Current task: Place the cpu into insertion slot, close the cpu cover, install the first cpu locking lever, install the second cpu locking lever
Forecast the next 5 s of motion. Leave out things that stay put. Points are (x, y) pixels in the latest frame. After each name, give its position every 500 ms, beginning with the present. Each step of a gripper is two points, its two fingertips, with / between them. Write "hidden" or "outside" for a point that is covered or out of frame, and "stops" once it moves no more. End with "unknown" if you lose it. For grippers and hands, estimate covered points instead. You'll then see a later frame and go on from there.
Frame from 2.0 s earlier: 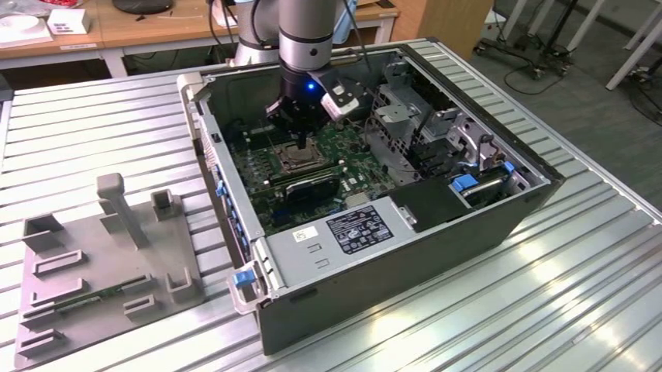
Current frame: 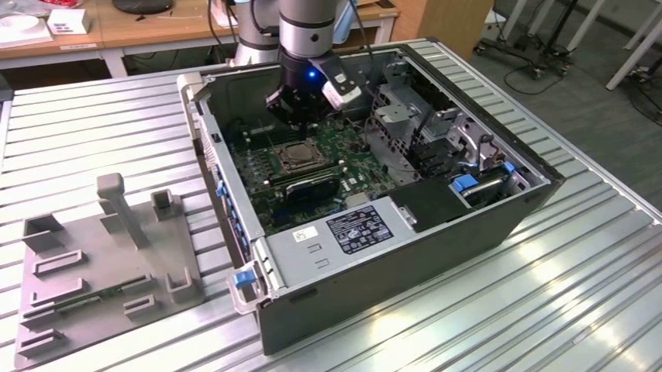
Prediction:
gripper: (303, 139)/(303, 139) (303, 139)/(303, 139) (302, 139)/(302, 139) (297, 140)/(297, 140) (290, 142)/(290, 142) (282, 144)/(282, 144) (275, 146)/(275, 146) stops

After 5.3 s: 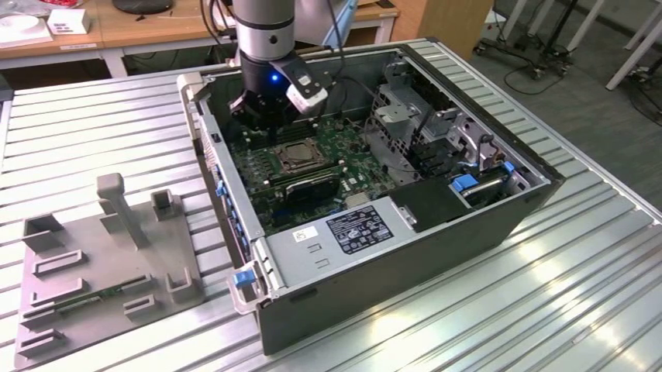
gripper: (274, 144)/(274, 145) (274, 142)/(274, 142) (274, 140)/(273, 140) (274, 140)/(273, 140) (270, 141)/(270, 141) (269, 141)/(269, 141) (268, 139)/(267, 139) (266, 139)/(266, 139) stops

